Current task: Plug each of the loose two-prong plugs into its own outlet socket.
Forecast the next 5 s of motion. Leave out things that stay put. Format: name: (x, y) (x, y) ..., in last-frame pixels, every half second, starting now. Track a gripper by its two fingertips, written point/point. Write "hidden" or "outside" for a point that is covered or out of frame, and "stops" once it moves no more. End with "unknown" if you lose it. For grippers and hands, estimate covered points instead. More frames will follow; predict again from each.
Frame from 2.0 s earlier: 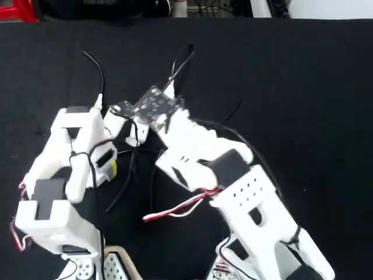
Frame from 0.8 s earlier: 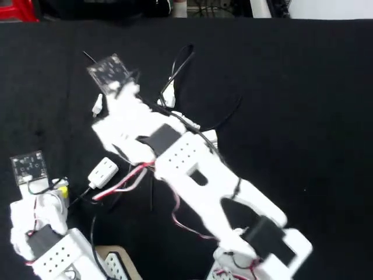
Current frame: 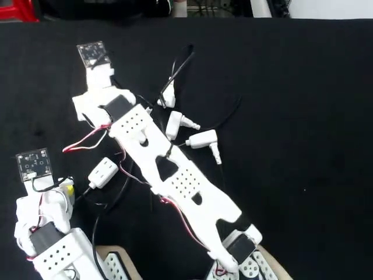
white two-prong plug with black cord: hidden hidden hidden hidden hidden hidden hidden hidden (99, 131) (96, 124) (96, 117)
white socket and plug pair: (140, 128) (140, 128) (140, 128) (140, 128) (140, 127) (144, 124) (148, 120) (148, 120) (148, 120) (148, 120) hidden
right gripper: (94, 107)/(111, 104) (94, 109)/(111, 106) (98, 110)/(107, 107) (100, 120)/(109, 116) (104, 131)/(112, 125) (103, 129)/(110, 123) (101, 128)/(108, 122) (101, 134)/(108, 128) (99, 137)/(106, 132) (95, 131)/(103, 126) (95, 123)/(103, 118)

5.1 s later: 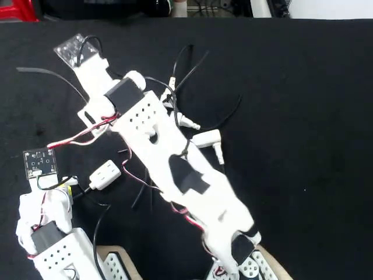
white two-prong plug with black cord: (96, 116) (127, 148) (130, 148) (129, 144) (135, 136) (130, 143) (128, 148) (129, 157) (124, 162) (117, 162) (112, 163)
left gripper: (65, 187)/(71, 186) (66, 187)/(71, 186) (76, 183)/(81, 182) (102, 168)/(107, 169) (120, 164)/(125, 165) (119, 166)/(124, 168) (115, 161)/(120, 162) (99, 150)/(104, 150) (73, 165)/(78, 164) (54, 183)/(60, 181) (55, 183)/(60, 181)
right gripper: (95, 122)/(103, 117) (125, 155)/(133, 150) (124, 152)/(134, 146) (122, 148)/(132, 140) (128, 140)/(140, 137) (123, 147)/(136, 145) (119, 151)/(132, 152) (120, 157)/(131, 156) (118, 165)/(128, 159) (113, 168)/(122, 161) (109, 168)/(118, 162)

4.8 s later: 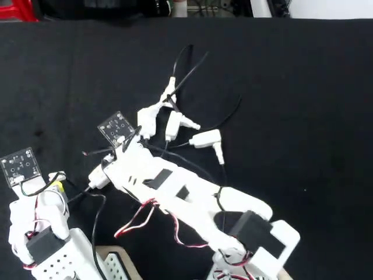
left gripper: (55, 183)/(60, 181) (55, 183)/(60, 181) (55, 184)/(60, 182) (55, 184)/(61, 182) (57, 183)/(62, 181) (75, 175)/(80, 174) (87, 177)/(92, 177) (91, 177)/(97, 178) stops
right gripper: (109, 168)/(118, 162) (110, 169)/(118, 163) (109, 169)/(118, 163) (108, 170)/(121, 162) (171, 164)/(181, 159) (216, 156)/(223, 151) (224, 166)/(230, 163) (227, 170)/(233, 168) stops

